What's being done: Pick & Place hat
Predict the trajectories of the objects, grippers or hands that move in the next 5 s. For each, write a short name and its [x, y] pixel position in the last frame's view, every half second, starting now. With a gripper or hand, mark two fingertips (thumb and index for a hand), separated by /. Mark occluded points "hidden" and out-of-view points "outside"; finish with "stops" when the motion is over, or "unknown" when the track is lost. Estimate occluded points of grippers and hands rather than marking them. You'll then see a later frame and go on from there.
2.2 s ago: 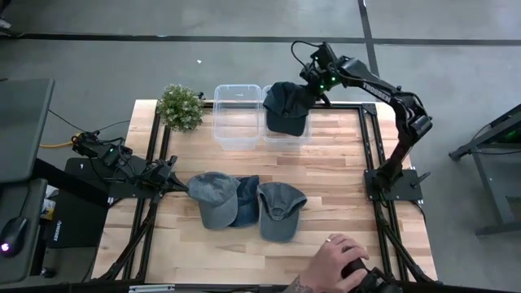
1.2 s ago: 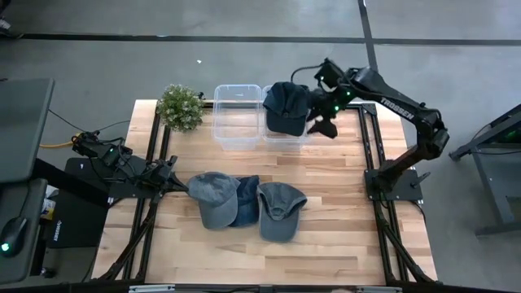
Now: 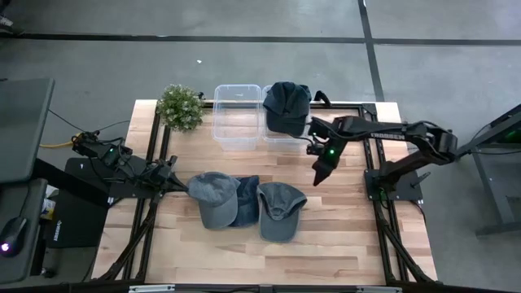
dark gray baseball cap: [280, 211] [280, 211] [280, 211] [280, 211] [280, 211] [280, 211] [280, 211] [282, 199] [284, 187] [284, 171] [282, 141]
robot's right gripper: [314, 185]/[317, 181] [319, 192]/[323, 190] [313, 196]/[319, 194] [310, 195]/[319, 195] [305, 196]/[314, 195] [293, 198]/[302, 197] [288, 201]/[297, 201] [292, 203]/[294, 203] [288, 194]/[288, 194] [298, 167]/[298, 167] [295, 137]/[295, 137]

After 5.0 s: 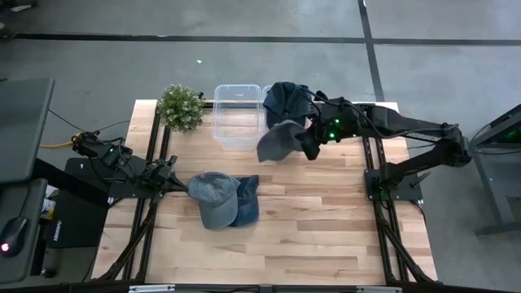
dark gray baseball cap: [282, 141] [275, 146] [275, 147] [275, 147] [275, 147] [274, 145] [268, 140] [265, 124] [265, 103] [269, 88] [274, 87]
robot's left gripper: [189, 191]/[189, 191] [189, 191]/[189, 191] [190, 189]/[190, 189] [194, 165]/[194, 165] [189, 145]/[189, 145] [182, 132]/[182, 132] [185, 136]/[185, 137] [194, 139]/[197, 144] [212, 119]/[217, 127] [235, 100]/[239, 109] [250, 88]/[254, 97]
robot's right gripper: [295, 137]/[295, 137] [285, 141]/[285, 141] [286, 141]/[286, 141] [286, 140]/[286, 140] [286, 140]/[286, 140] [286, 139]/[286, 139] [280, 135]/[280, 135] [276, 117]/[276, 117] [277, 95]/[277, 95] [283, 80]/[283, 80] [285, 81]/[285, 81]

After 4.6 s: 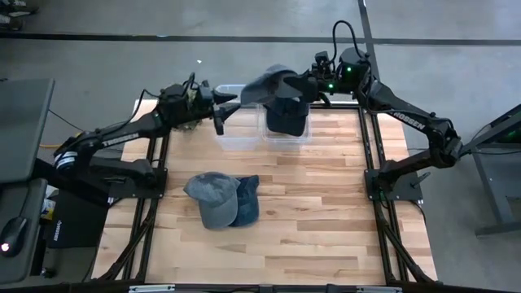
dark gray baseball cap: [270, 85] [274, 88] [276, 92] [276, 94] [274, 96] [273, 99] [254, 96] [245, 91] [244, 92] [248, 97] [246, 97]
robot's left gripper: [238, 97]/[242, 106] [253, 88]/[256, 97] [264, 84]/[267, 92] [265, 86]/[265, 86] [264, 87]/[264, 87] [262, 86]/[262, 86] [247, 78]/[247, 78] [235, 73]/[235, 73] [238, 74]/[238, 74] [239, 81]/[239, 81] [237, 82]/[237, 82]
robot's right gripper: [283, 80]/[283, 80] [285, 82]/[285, 82] [285, 88]/[285, 88] [288, 86]/[288, 86] [288, 85]/[288, 85] [289, 87]/[288, 84] [296, 77]/[295, 69] [304, 67]/[303, 61] [314, 58]/[317, 53] [314, 62]/[317, 57] [315, 64]/[318, 58]

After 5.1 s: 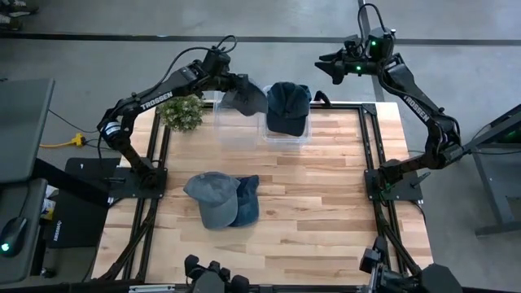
robot's left gripper: [238, 82]/[238, 82] [236, 86]/[236, 86] [232, 90]/[232, 90] [233, 93]/[235, 93] [235, 75]/[242, 77] [234, 73]/[242, 75] [229, 76]/[237, 78] [227, 69]/[234, 72] [218, 102]/[225, 106] [215, 145]/[223, 150] [215, 186]/[221, 194]
robot's right gripper: [315, 63]/[319, 58] [315, 61]/[320, 56] [316, 60]/[321, 55] [315, 60]/[321, 55] [315, 65]/[320, 60] [315, 65]/[320, 60] [315, 66]/[320, 61] [315, 69]/[319, 64] [313, 74]/[316, 68] [306, 86]/[307, 79] [300, 94]/[300, 87]

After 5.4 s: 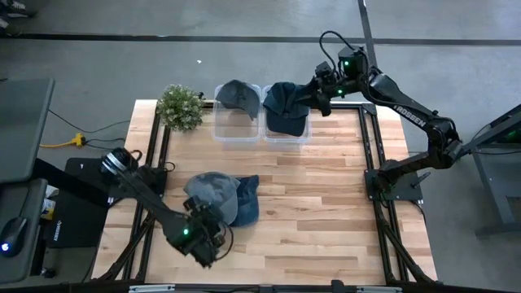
light blue-gray baseball cap: [214, 199] [215, 196] [215, 194] [218, 191] [224, 186] [230, 182] [240, 170] [252, 155] [253, 111] [248, 78] [259, 62]
navy blue baseball cap: [239, 200] [239, 200] [239, 200] [240, 200] [242, 201] [244, 201] [249, 207] [258, 216] stops
robot's left gripper: [213, 210]/[218, 218] [216, 219]/[220, 228] [219, 223]/[222, 232] [214, 209]/[217, 217] [218, 199]/[221, 207] [216, 199]/[216, 200] [225, 195]/[225, 195] [225, 166]/[225, 166] [222, 127]/[222, 127] [222, 104]/[222, 104] [236, 91]/[236, 91]
robot's right gripper: [295, 102]/[294, 93] [291, 110]/[291, 100] [290, 111]/[291, 101] [290, 111]/[291, 101] [290, 111]/[291, 101] [291, 111]/[291, 102] [291, 112]/[291, 103] [292, 111]/[291, 102] [298, 94]/[295, 86] [304, 84]/[302, 77] [305, 84]/[302, 77]

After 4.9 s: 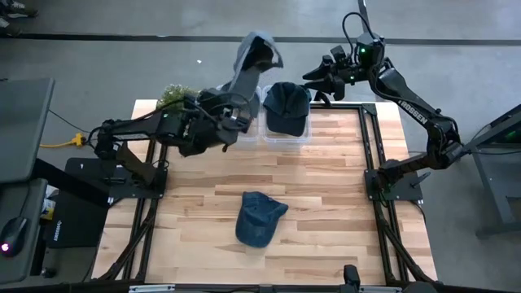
light blue-gray baseball cap: [254, 63] [277, 57] [295, 50] [286, 42] [278, 34] [275, 34] [274, 33] [276, 37] [279, 39] [279, 40] [278, 43]
hand on the right: outside outside [384, 281]/[389, 268] [377, 273]/[386, 260] [370, 265]/[382, 253] [372, 256]/[385, 243] [367, 251]/[383, 239] [377, 262]/[392, 249] [362, 265]/[380, 252] [354, 257]/[369, 244] [344, 249]/[358, 237]
robot's left gripper: [230, 91]/[230, 91] [265, 82]/[265, 82] [268, 64]/[268, 64] [253, 38]/[253, 38] [249, 44]/[249, 44] [248, 54]/[248, 54] [248, 54]/[248, 54] [250, 56]/[250, 56] [251, 58]/[251, 58] stops
robot's right gripper: [305, 84]/[302, 77] [314, 67]/[314, 61] [333, 40]/[333, 35] [336, 26]/[340, 23] [307, 33]/[311, 30] [321, 18]/[327, 9] [308, 18]/[313, 4] [312, 22]/[317, 9] [303, 35]/[309, 19] [295, 37]/[302, 20] [291, 36]/[297, 22]

